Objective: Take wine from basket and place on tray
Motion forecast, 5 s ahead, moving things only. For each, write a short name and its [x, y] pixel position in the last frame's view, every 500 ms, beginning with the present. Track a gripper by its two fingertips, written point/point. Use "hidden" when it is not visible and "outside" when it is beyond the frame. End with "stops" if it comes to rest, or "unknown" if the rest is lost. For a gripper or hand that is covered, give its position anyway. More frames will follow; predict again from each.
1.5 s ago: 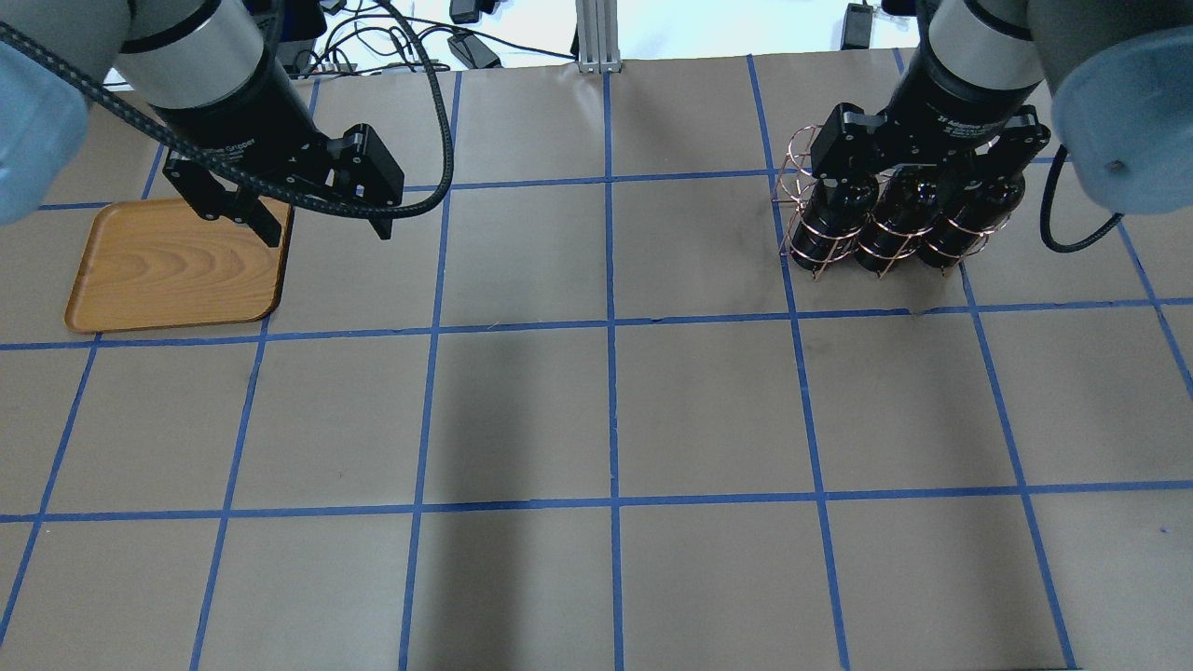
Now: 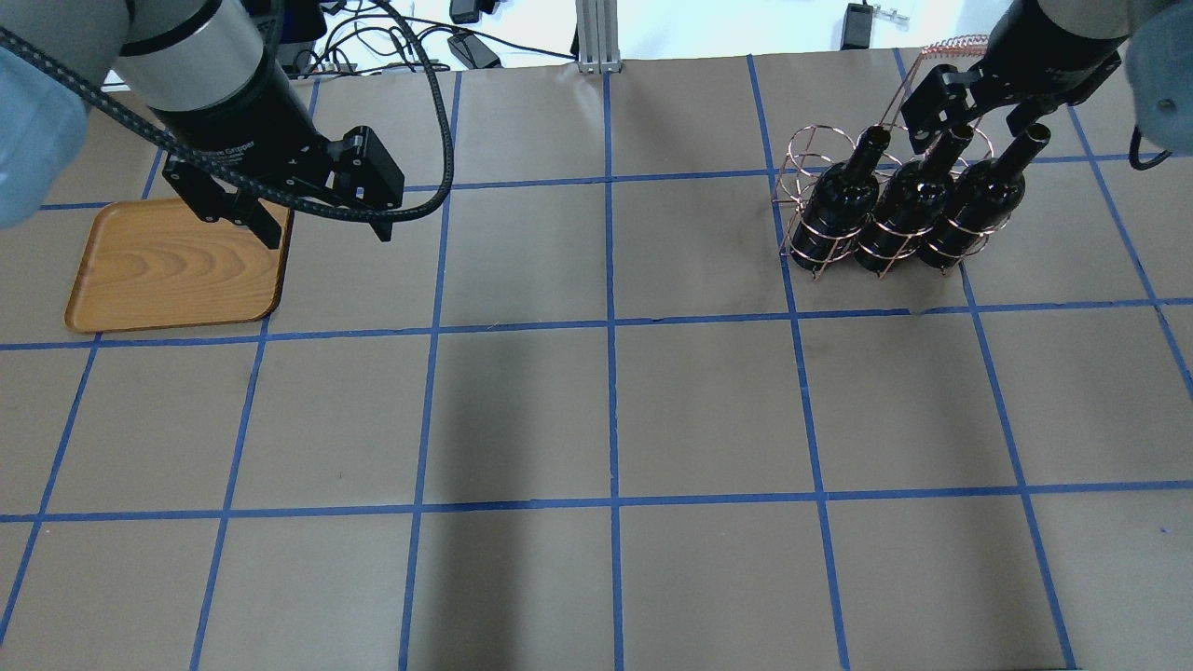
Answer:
robot's right gripper: [920, 141]/[1011, 126] [932, 131]/[1007, 112] [924, 145]/[990, 129] [919, 161]/[979, 146] [921, 166]/[970, 155] [926, 162]/[962, 153] [929, 149]/[965, 141] [931, 154]/[959, 147] [926, 159]/[951, 154] [935, 142]/[961, 137] [957, 130]/[985, 124]

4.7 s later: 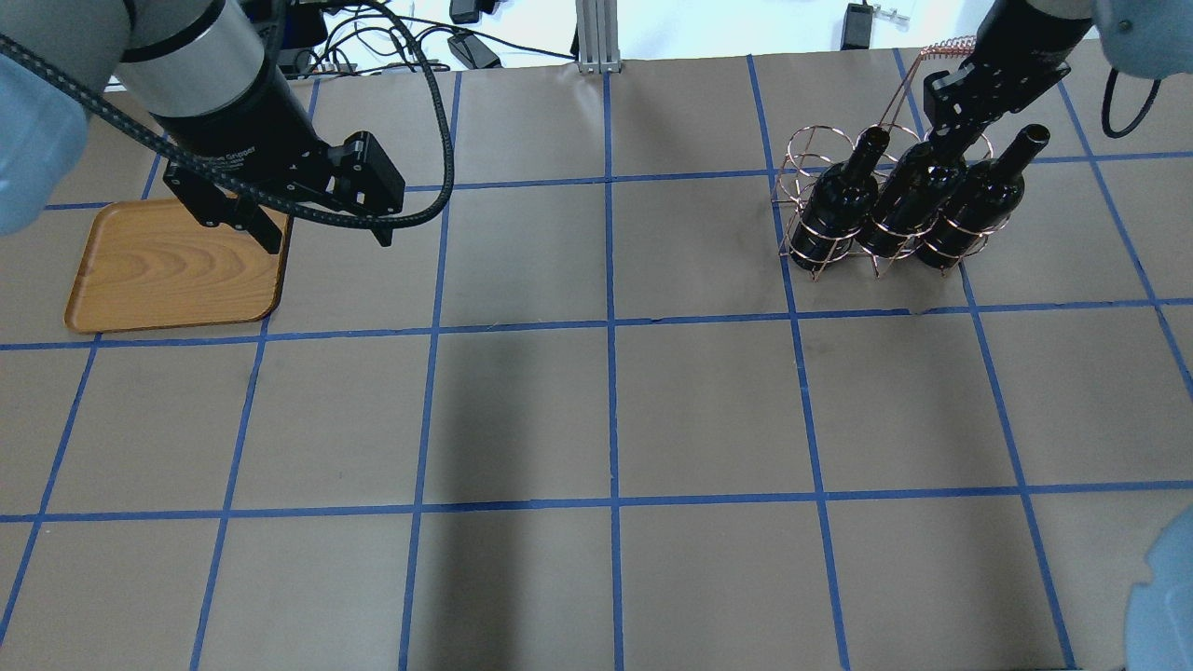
dark wine bottle: [915, 190] [935, 193] [955, 195] [921, 221] [850, 242] [755, 273] [639, 319] [526, 364] [499, 374] stops
robot's left gripper: [283, 245]/[384, 238] [283, 245]/[384, 238] [283, 245]/[384, 238] [282, 245]/[384, 238] [277, 244]/[379, 237] [221, 237]/[324, 236] [156, 227]/[258, 228] [92, 227]/[194, 228] [95, 230]/[196, 230] [98, 231]/[198, 231] [157, 241]/[255, 230]
robot's right gripper: [942, 138]/[969, 133] [972, 125]/[1001, 119] [995, 134]/[1027, 127] [965, 164]/[998, 159] [834, 193]/[868, 191] [676, 231]/[708, 232] [573, 289]/[602, 292] [515, 319]/[543, 324] [488, 331]/[518, 338] [456, 292]/[531, 309] [543, 192]/[634, 205]

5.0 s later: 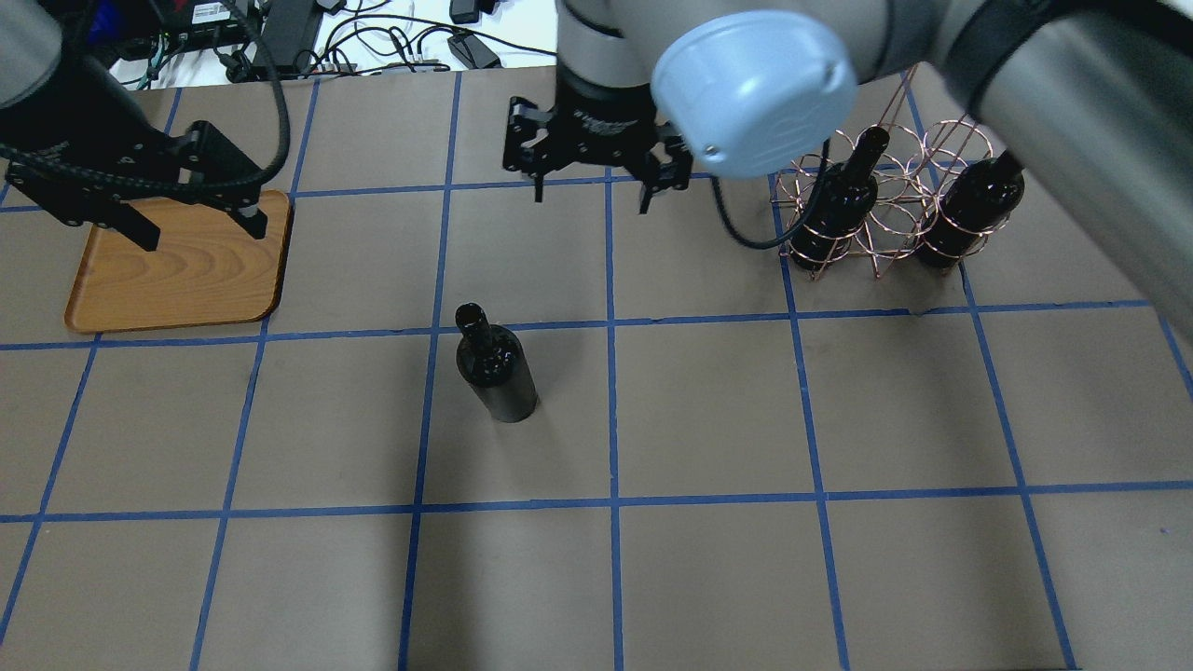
robot's left gripper: [161, 242]/[259, 230] [324, 261]/[421, 247] [385, 277]/[477, 267] [397, 289]/[486, 281] [429, 315]/[514, 310] [436, 314]/[520, 310] [440, 327]/[524, 317] [439, 336]/[522, 325] [440, 330]/[523, 319] [456, 330]/[510, 323] [468, 328]/[497, 325]
robot's right gripper: [548, 190]/[639, 203] [732, 133]/[825, 128] [837, 126]/[933, 116] [876, 137]/[974, 137] [836, 169]/[932, 182] [819, 162]/[913, 176] [820, 164]/[915, 177] [818, 174]/[912, 187] stops

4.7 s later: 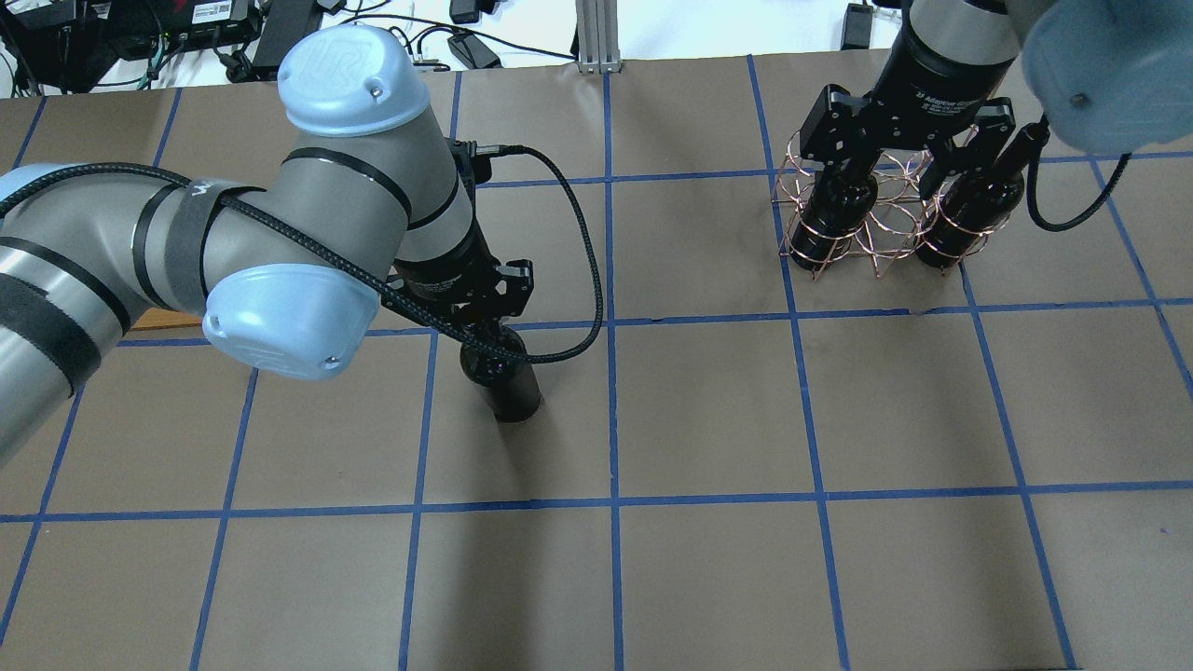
dark wine bottle: [500, 369] [487, 355] [416, 304] [267, 263] [143, 228] [136, 216] [133, 228] [138, 235] stops
robot's left gripper: [465, 330]/[500, 326] [465, 320]/[495, 318] [377, 251]/[411, 250] [179, 188]/[211, 189] [61, 165]/[90, 168] [62, 159]/[87, 162] [60, 174]/[84, 175] [66, 179]/[91, 180] [26, 167]/[90, 168] [42, 141]/[121, 140] [205, 143]/[294, 140]

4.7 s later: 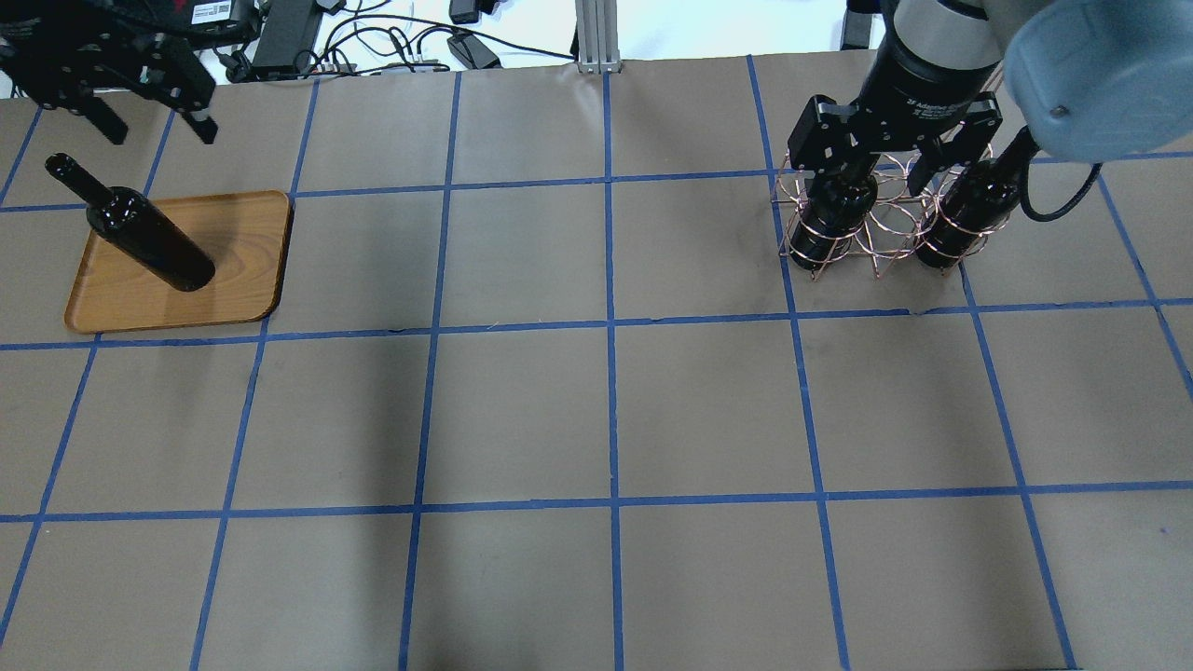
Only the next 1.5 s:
robot's left gripper: [121, 136]/[204, 136] [244, 159]/[334, 156] [258, 175]/[349, 170] [254, 180]/[347, 175]

